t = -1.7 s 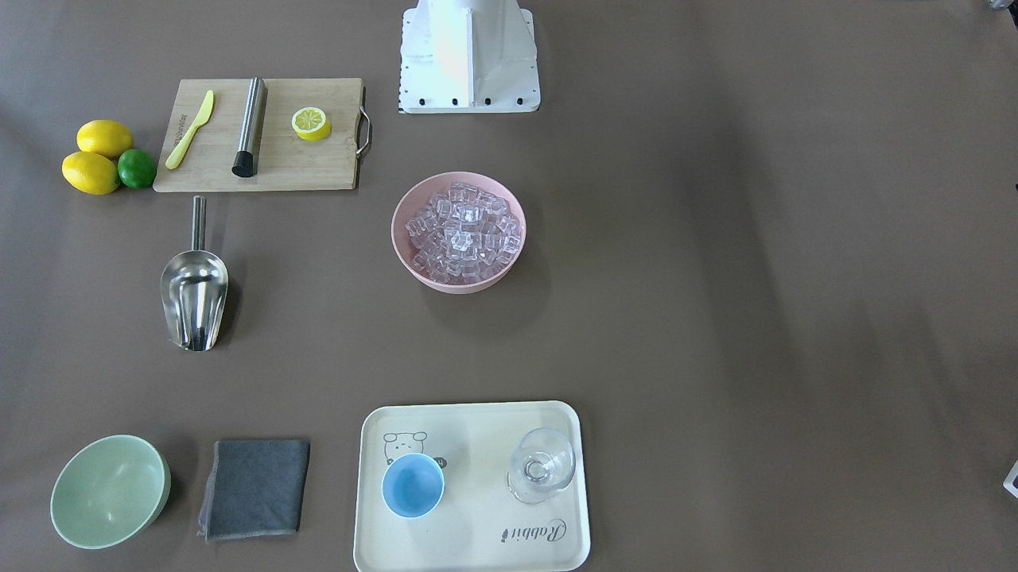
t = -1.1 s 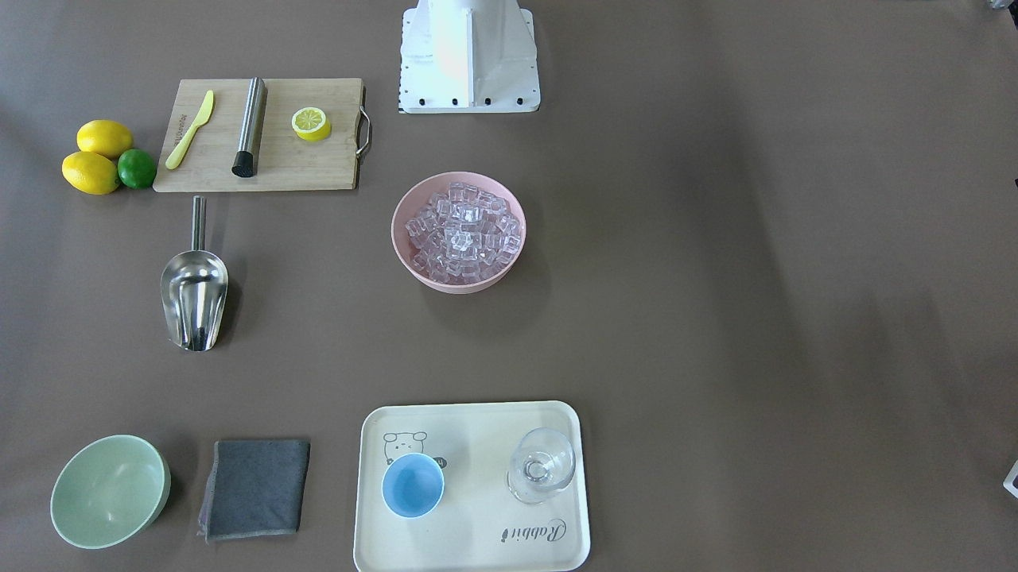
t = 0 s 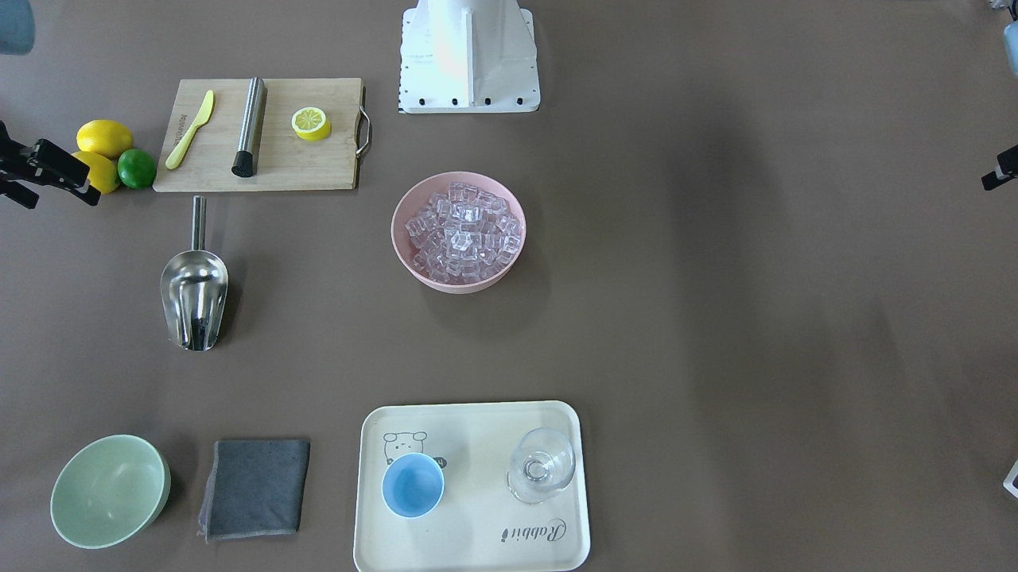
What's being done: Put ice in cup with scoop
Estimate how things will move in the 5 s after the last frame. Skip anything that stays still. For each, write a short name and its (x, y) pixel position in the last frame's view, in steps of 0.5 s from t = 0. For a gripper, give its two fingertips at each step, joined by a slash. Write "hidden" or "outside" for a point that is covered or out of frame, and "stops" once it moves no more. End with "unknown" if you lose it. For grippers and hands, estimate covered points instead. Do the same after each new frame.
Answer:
metal scoop: (194, 286) (194, 286) (194, 286) (194, 286) (198, 285) (204, 282) (211, 280) (214, 272) (219, 261) (227, 247) (251, 239)
robot's left gripper: (983, 186)/(941, 182) (912, 200)/(866, 187) (788, 199)/(744, 186) (672, 191)/(629, 179) (616, 189)/(578, 179) (581, 205)/(548, 199) (547, 213)/(513, 206) (532, 216)/(505, 210) (522, 220)/(498, 214) (513, 218)/(502, 215) (510, 217)/(504, 215)
robot's right gripper: (65, 205)/(3, 211) (158, 195)/(99, 199) (200, 201)/(142, 204) (212, 225)/(155, 230) (215, 226)/(158, 232) (213, 229)/(174, 233) (211, 226)/(199, 228) (225, 214)/(213, 218) (194, 220)/(182, 228) (179, 213)/(169, 224) (183, 211)/(175, 224)

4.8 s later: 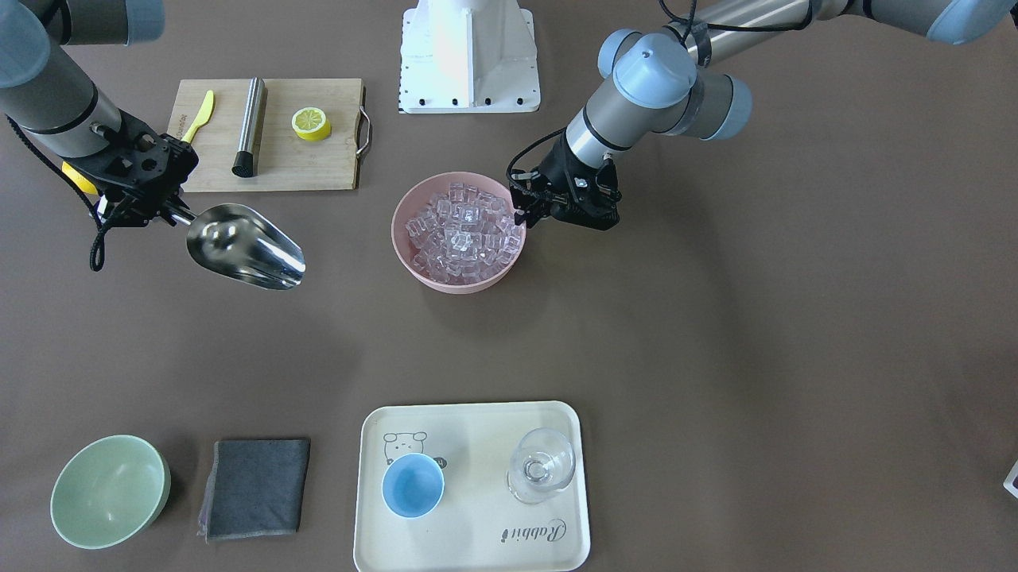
metal scoop: (231, 240) (267, 233) (295, 223) (321, 212) (334, 200) (347, 188) (358, 178) (356, 176) (357, 177) (371, 191) (386, 205)
clear ice cube: (472, 254) (472, 253) (470, 249) (469, 246) (469, 246) (469, 246) (469, 246) (469, 246) (469, 246) (472, 248) (491, 275)
clear ice cube: (491, 243) (491, 242) (490, 239) (488, 237) (488, 237) (488, 237) (488, 237) (488, 237) (488, 237) (491, 239) (516, 262)
robot's right gripper: (176, 208)/(168, 220) (185, 215)/(178, 229) (207, 210)/(204, 225) (239, 194)/(236, 208) (230, 165)/(228, 180) (279, 152)/(276, 166) (288, 144)/(285, 157) (285, 144)/(282, 157) (287, 147)/(283, 160) (301, 160)/(297, 173) (317, 181)/(314, 193)

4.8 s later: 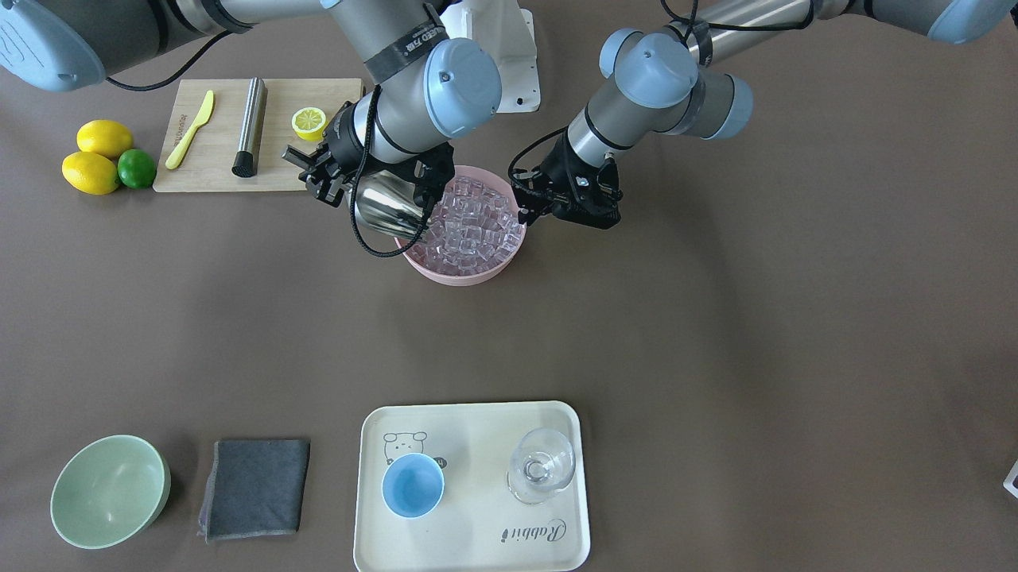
metal scoop: (379, 199) (396, 214) (413, 229) (425, 237) (433, 239) (439, 241) (442, 238) (442, 231) (442, 223) (434, 226) (418, 241)
clear ice cube: (455, 235) hidden hidden hidden hidden hidden (476, 248) (473, 244) (469, 240) (461, 248) (447, 267)
clear ice cube: (474, 249) (513, 306) (551, 363) (566, 384) stops
clear ice cube: (493, 240) (544, 289) (596, 338) (617, 358) stops
robot's right gripper: (310, 172)/(307, 185) (326, 189)/(323, 201) (345, 205)/(342, 217) (355, 211)/(352, 222) (372, 214)/(369, 226) (371, 216)/(368, 228) (357, 208)/(353, 219) (368, 199)/(364, 210) (373, 193)/(367, 203) (375, 193)/(367, 203) (380, 202)/(371, 212)

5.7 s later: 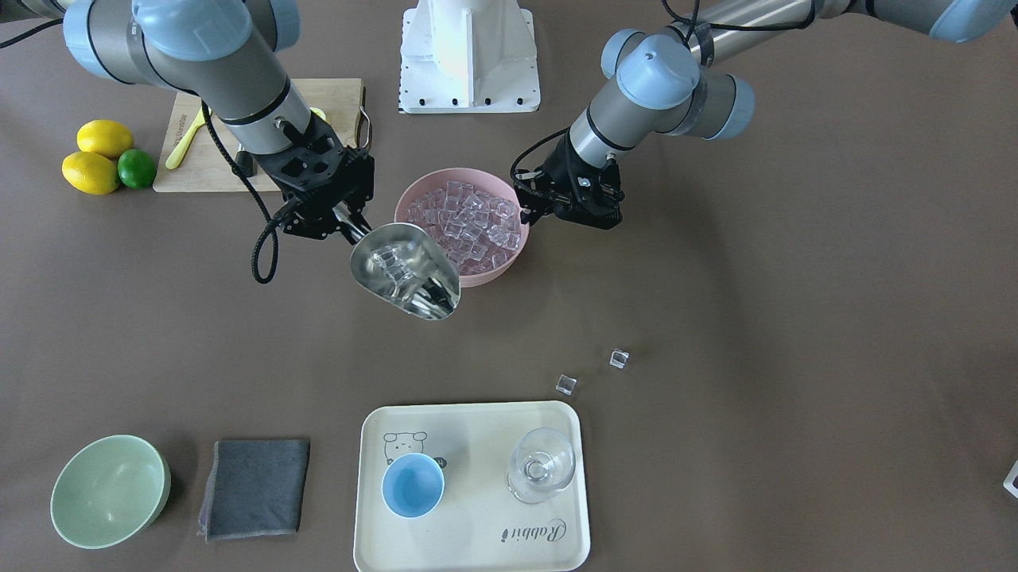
metal scoop: (394, 261) (367, 319) (340, 378) (334, 412) (345, 426) (366, 429) (373, 413) (376, 399) (374, 390) stops
clear ice cube: (428, 294) (391, 343) (353, 392) (343, 422) (354, 435) (376, 440) (384, 432) (391, 428) (398, 435) (409, 453) (420, 474)
robot's left gripper: (512, 215)/(509, 214) (512, 215)/(509, 214) (512, 215)/(509, 214) (512, 215)/(509, 214) (512, 214)/(509, 214) (513, 214)/(510, 213) (516, 215)/(509, 213) (531, 217)/(499, 210) (538, 216)/(502, 208) (557, 217)/(512, 207) (561, 218)/(515, 208)
robot's right gripper: (360, 228)/(350, 237) (303, 281)/(290, 289) (315, 321)/(302, 329) (312, 333)/(298, 340) (317, 335)/(302, 343) (328, 340)/(313, 348) (348, 319)/(334, 327) (335, 307)/(321, 314) (328, 299)/(313, 307) stops

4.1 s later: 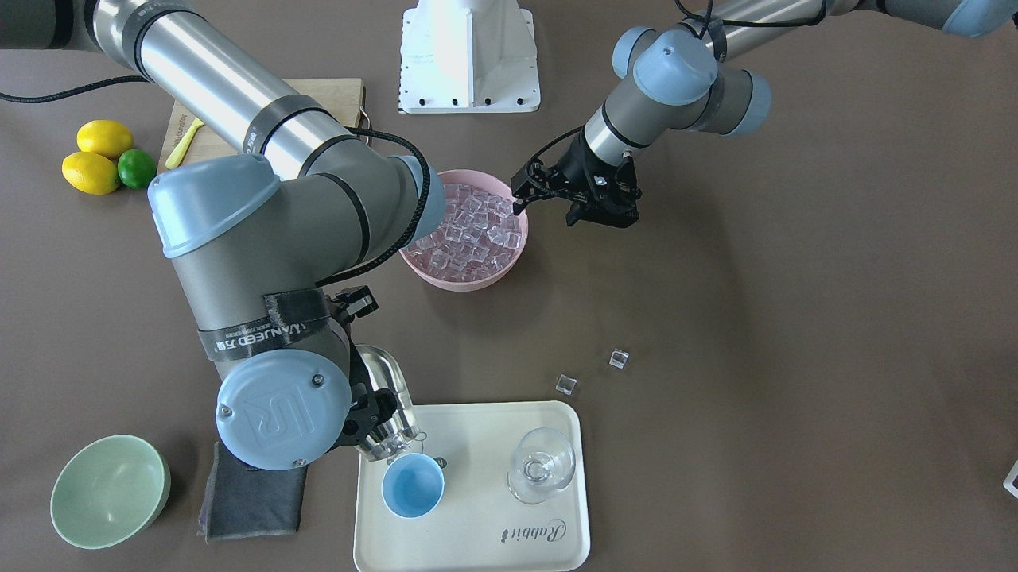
metal scoop: (374, 388) (375, 388) (377, 389) (312, 355) (238, 316) (210, 290) (202, 274) (209, 286) (214, 291) stops
clear ice cube: (399, 437) (411, 458) (423, 479) stops
robot's left gripper: (543, 216)/(502, 206) (559, 218)/(513, 208) (561, 218)/(516, 208) (591, 227)/(545, 220) (693, 253)/(645, 247) (877, 261)/(823, 251) (995, 233)/(941, 221) outside/(974, 215) outside/(972, 214) (1014, 231)/(963, 215) (1010, 232)/(960, 215)
robot's right gripper: (328, 298)/(313, 305) (330, 297)/(315, 305) (332, 296)/(317, 304) (317, 288)/(301, 296) (253, 242)/(236, 246) (204, 199)/(188, 200) (209, 211)/(195, 212) (219, 229)/(205, 230) (223, 231)/(210, 231) (230, 231)/(206, 233) (234, 238)/(174, 241)

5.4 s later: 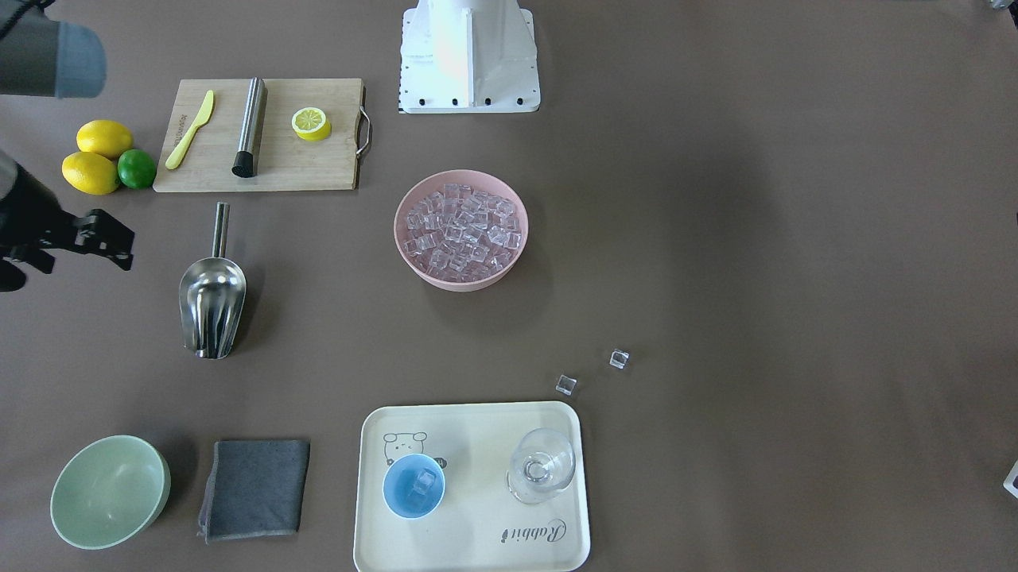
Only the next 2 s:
robot's left gripper: (1009, 231)/(959, 215) (1007, 228)/(958, 212) (1005, 224)/(957, 209) (1001, 208)/(953, 194) (1002, 204)/(954, 191)
robot's right gripper: (128, 264)/(54, 269) outside outside stops

